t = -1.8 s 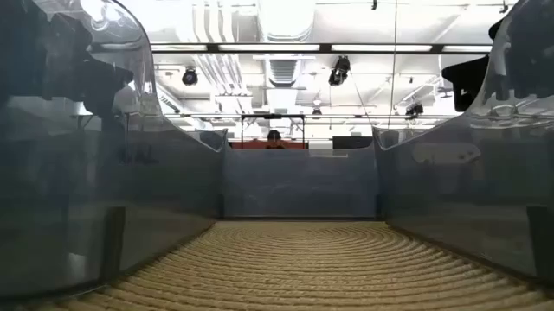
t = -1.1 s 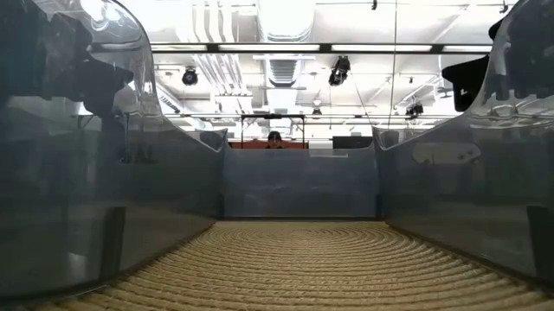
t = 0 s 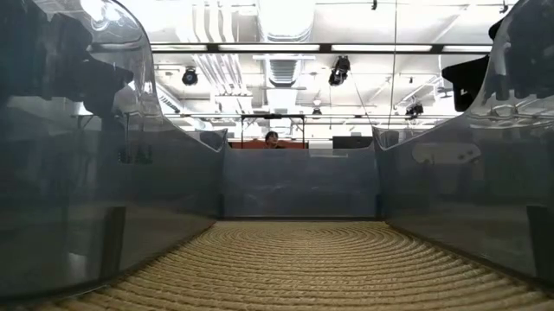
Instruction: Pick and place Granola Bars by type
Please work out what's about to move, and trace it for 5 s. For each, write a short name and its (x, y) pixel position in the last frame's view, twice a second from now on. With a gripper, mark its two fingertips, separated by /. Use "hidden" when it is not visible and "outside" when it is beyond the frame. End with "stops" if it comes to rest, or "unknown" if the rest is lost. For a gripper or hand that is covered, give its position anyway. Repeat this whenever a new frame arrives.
robot's left gripper: (144, 91)/(144, 91) (145, 91)/(144, 91) (144, 91)/(144, 91) (145, 91)/(144, 91) (148, 95)/(148, 95) (150, 67)/(150, 67) (151, 55)/(151, 55) outside outside outside outside
robot's right gripper: (443, 74)/(443, 74) (443, 74)/(443, 74) (443, 74)/(443, 74) (442, 73)/(442, 73) (442, 73)/(442, 73) (443, 42)/(443, 42) (447, 6)/(447, 6) outside outside outside outside

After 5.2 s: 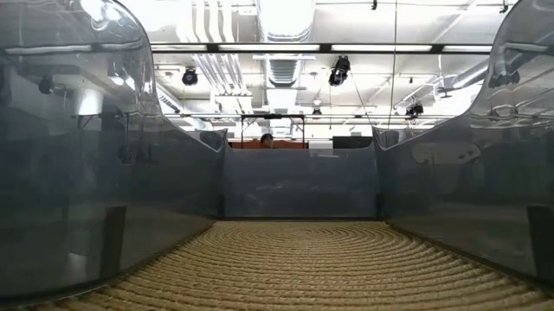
robot's left gripper: outside outside outside outside outside (201, 0)/outside (196, 31)/(197, 23) (171, 20)/(170, 6) (168, 44)/(166, 26) (173, 100)/(171, 89) (172, 141)/(168, 137)

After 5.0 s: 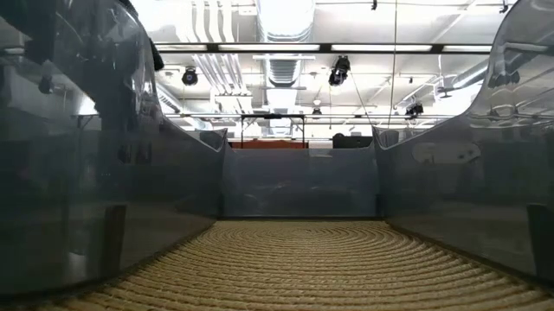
robot's left gripper: (172, 139)/(169, 134) (186, 161)/(182, 160) (202, 179)/(199, 179) (204, 202)/(201, 206) (204, 206)/(203, 210) (201, 209)/(200, 211) (199, 205)/(199, 206) (198, 157)/(198, 158) (206, 60)/(206, 57) outside outside

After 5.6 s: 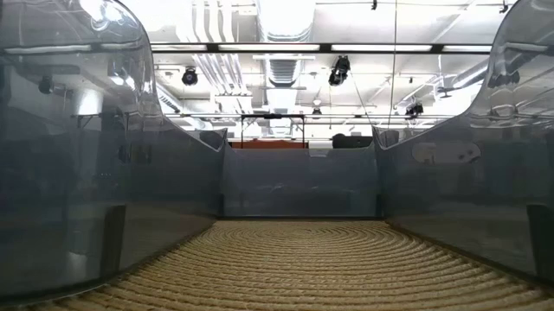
green granola bar: hidden hidden (159, 46) (142, 98) (131, 135) (95, 207) (94, 209) stops
robot's left gripper: outside outside (114, 59)/(112, 53) (99, 96)/(96, 91) (96, 116)/(93, 111) (104, 125)/(98, 113) (96, 116)/(86, 98) (188, 24)/(188, 24) outside outside outside
robot's right gripper: outside outside outside outside outside outside outside outside outside outside (347, 8)/(347, 8)

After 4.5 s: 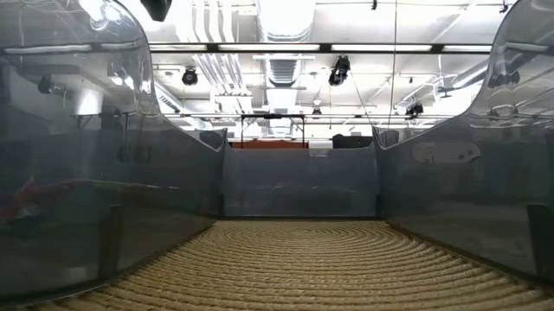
robot's left gripper: outside outside outside (199, 3)/(199, 3) (199, 3)/(199, 3) (199, 4)/(199, 4) (200, 5)/(200, 5) (204, 12)/(204, 12) stops
robot's right gripper: outside (347, 8)/(347, 8) (334, 44)/(336, 46) (333, 91)/(342, 98) (330, 137)/(340, 140) (337, 164)/(346, 165) (339, 180)/(348, 180) (338, 190)/(347, 190) (340, 197)/(350, 196) (350, 203)/(355, 203) (349, 202)/(351, 202)

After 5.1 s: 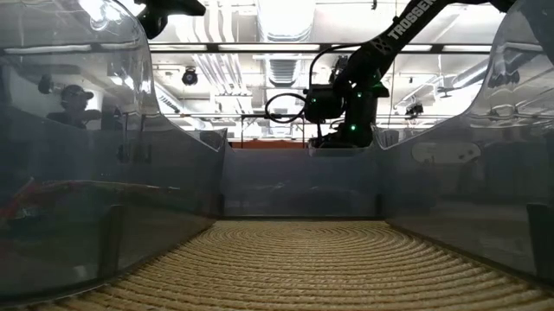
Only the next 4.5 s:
green granola bar: hidden hidden hidden (312, 70) (296, 11) hidden hidden hidden hidden (201, 7)
robot's left gripper: (205, 13)/(205, 13) (205, 12)/(205, 12) (201, 5)/(201, 5) (171, 6)/(171, 6) outside stops
robot's right gripper: (349, 202)/(351, 202) (345, 193)/(347, 193) (327, 157)/(328, 157) (292, 67)/(292, 68) outside outside outside outside outside outside

